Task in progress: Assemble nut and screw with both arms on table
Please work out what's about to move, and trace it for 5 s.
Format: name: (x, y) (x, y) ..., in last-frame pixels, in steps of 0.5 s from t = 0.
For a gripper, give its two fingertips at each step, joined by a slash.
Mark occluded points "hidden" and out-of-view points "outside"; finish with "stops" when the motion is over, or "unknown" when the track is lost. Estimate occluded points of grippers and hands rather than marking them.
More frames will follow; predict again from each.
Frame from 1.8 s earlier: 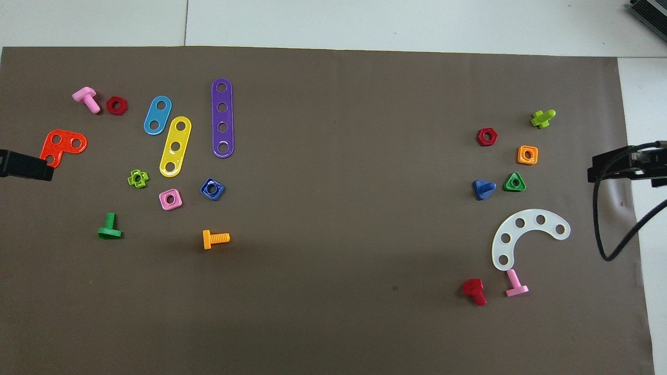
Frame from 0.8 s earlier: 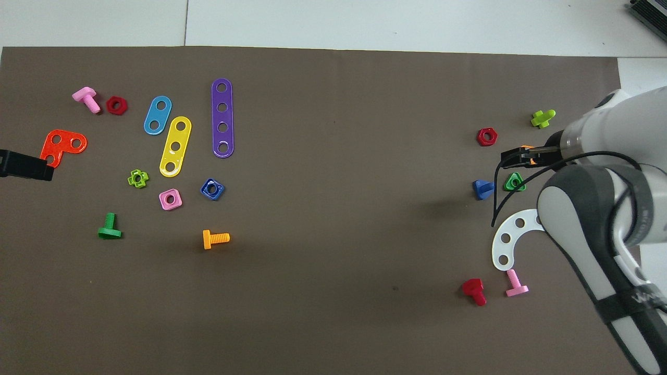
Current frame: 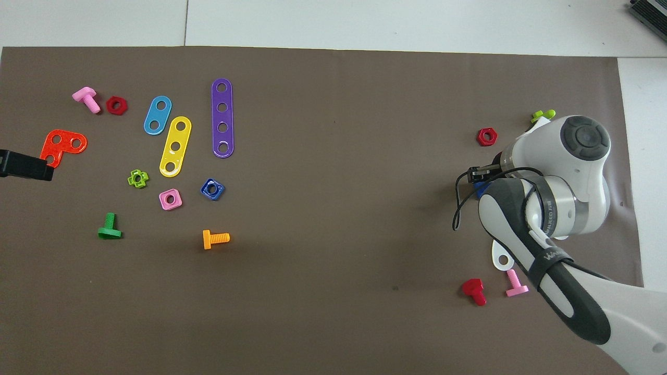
blue triangular-head screw: (484, 190) (484, 190) (483, 189) (484, 181) (446, 179) hidden hidden hidden (342, 203) stops
robot's left gripper: (44, 172)/outside (44, 172)/outside (44, 172)/outside (44, 172)/outside (44, 172)/outside (44, 172)/outside (44, 172)/outside (47, 172)/outside (87, 157)/(29, 149) (175, 161)/(128, 152) (214, 171)/(174, 163)
robot's right gripper: (496, 177)/(474, 179) (492, 185)/(476, 186) (488, 189)/(481, 190) (492, 178)/(484, 178) (459, 172)/(450, 172) (377, 194)/(369, 193) (348, 202)/(341, 201) (354, 202)/(332, 198) (433, 157)/(392, 142) (549, 168)/(500, 158) (620, 191)/(564, 184)

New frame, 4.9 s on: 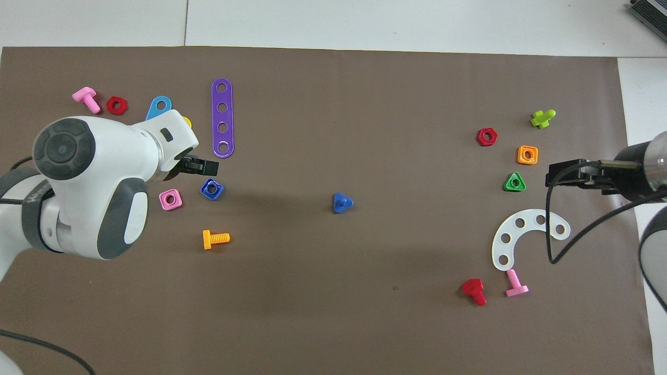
blue square nut: (213, 189) (213, 189) hidden hidden (213, 188) (212, 178) (251, 174) (309, 172) hidden hidden hidden
robot's left gripper: (208, 164)/(167, 157) (229, 182)/(193, 174) (230, 194)/(197, 186) (229, 190)/(198, 183) (226, 188)/(196, 181) (220, 182)/(203, 178) (253, 153)/(235, 150) (307, 163)/(288, 160) (339, 181)/(320, 178) (346, 183)/(327, 180) (347, 191)/(329, 188)
robot's right gripper: (604, 188)/(550, 180) (632, 186)/(573, 180) (630, 188)/(571, 183) (629, 189)/(570, 185) (626, 190)/(567, 186) (627, 191)/(569, 187) (621, 191)/(563, 187) stops

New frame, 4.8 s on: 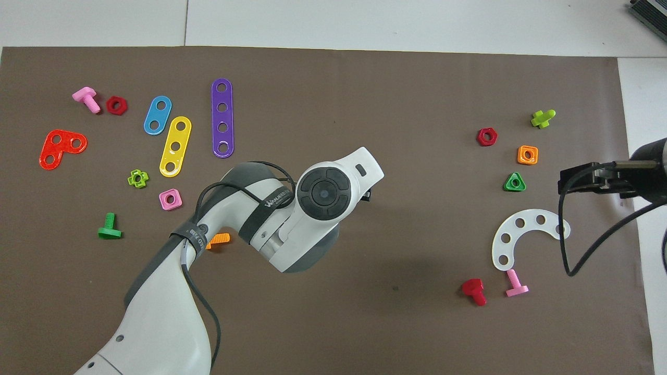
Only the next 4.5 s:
robot's left gripper: (347, 187)/(329, 184) (350, 191)/(331, 188) (351, 193)/(333, 190) (355, 195)/(327, 190) (352, 193)/(314, 187) (295, 182)/(252, 176) (221, 173)/(173, 168) (156, 169)/(107, 163) (111, 161)/(57, 153) (69, 165)/(7, 159)

